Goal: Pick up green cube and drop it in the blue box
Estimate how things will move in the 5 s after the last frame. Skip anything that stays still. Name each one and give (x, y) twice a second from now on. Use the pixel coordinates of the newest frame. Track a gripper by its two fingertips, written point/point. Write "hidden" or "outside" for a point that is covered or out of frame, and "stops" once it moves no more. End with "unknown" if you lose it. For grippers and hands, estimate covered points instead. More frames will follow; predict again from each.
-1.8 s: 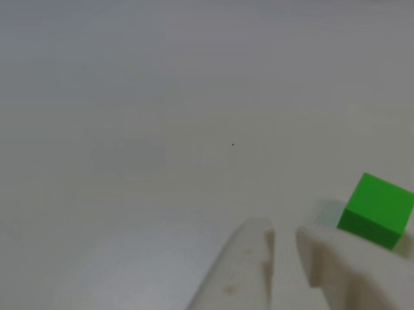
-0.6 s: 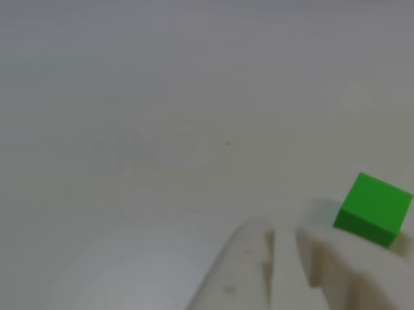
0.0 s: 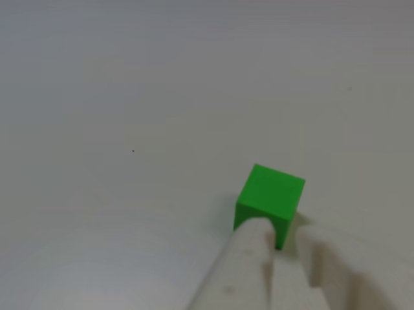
green cube: (268, 207) (261, 209) (264, 189) (265, 168) (273, 167) (290, 198) (302, 222) (312, 222) (314, 217) (315, 216) (320, 211)
white robot gripper: (265, 223)/(303, 231) (265, 223)/(303, 231) (265, 223)/(303, 231) (265, 223)/(303, 231) (265, 223)/(303, 231) (265, 223)/(303, 231) (265, 223)/(303, 231) (265, 223)/(303, 231) (265, 223)/(358, 225) (265, 223)/(413, 220) (265, 223)/(413, 220)

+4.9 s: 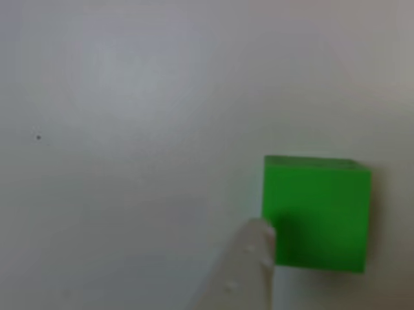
green cube: (316, 213) (338, 203) (361, 193) (371, 215) (381, 236) (391, 258) (353, 262) stops
white robot gripper: (265, 223)/(413, 220) (265, 223)/(413, 220) (265, 223)/(413, 220) (265, 223)/(413, 220) (265, 223)/(413, 220) (265, 223)/(413, 220) (263, 223)/(396, 221) stops

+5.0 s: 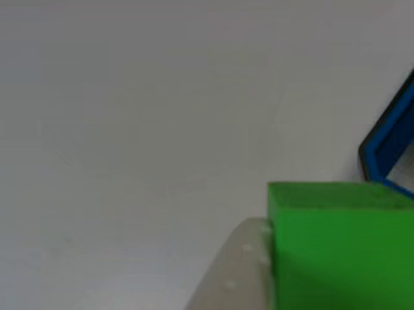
green cube: (353, 262) (353, 262) (353, 262) (353, 262) (353, 262) (342, 252) (321, 245) (309, 266) (313, 262) (327, 242) (342, 222)
white robot gripper: (263, 223)/(396, 221) (263, 223)/(396, 221) (263, 223)/(396, 221) (263, 223)/(396, 221) (264, 223)/(396, 221) (265, 223)/(402, 221) (265, 223)/(410, 221) stops

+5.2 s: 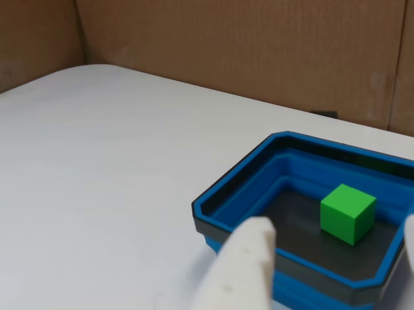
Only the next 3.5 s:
green cube: (348, 214) (353, 253) (354, 269) hidden hidden hidden hidden hidden
white robot gripper: (265, 222)/(410, 220) (265, 222)/(410, 220) (265, 222)/(410, 220) (265, 222)/(410, 220) (265, 222)/(410, 220) (265, 222)/(410, 220) (265, 222)/(376, 223) (265, 223)/(342, 227)

